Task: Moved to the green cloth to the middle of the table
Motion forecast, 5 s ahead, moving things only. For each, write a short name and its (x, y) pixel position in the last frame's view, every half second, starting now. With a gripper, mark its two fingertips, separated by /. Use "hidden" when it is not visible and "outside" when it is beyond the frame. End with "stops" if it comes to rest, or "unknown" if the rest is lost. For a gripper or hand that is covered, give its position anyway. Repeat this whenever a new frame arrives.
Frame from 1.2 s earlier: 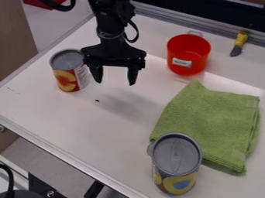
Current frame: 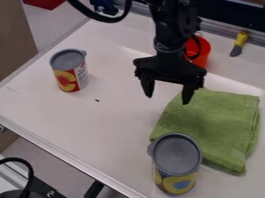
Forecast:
green folded cloth: (210, 124) (210, 124) (210, 124) (210, 124) (208, 123) (196, 118) (167, 111) (149, 109) (136, 109) (126, 109) (126, 109)
black robot gripper: (149, 98)/(185, 105) (177, 107)/(198, 111) (204, 117)/(210, 118) (205, 125)/(211, 126) (200, 127)/(206, 129) (189, 123)/(195, 124) (162, 116)/(168, 117) (143, 114)/(149, 115) (131, 112)/(137, 113) (122, 108)/(127, 110) (121, 98)/(126, 99)

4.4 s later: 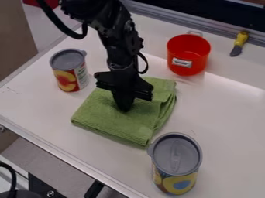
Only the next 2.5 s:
black robot gripper: (122, 110)/(127, 112) (121, 100)/(126, 101) (120, 89)/(126, 91) (119, 80)/(130, 81) (113, 68)/(142, 72) (130, 73)/(164, 78)

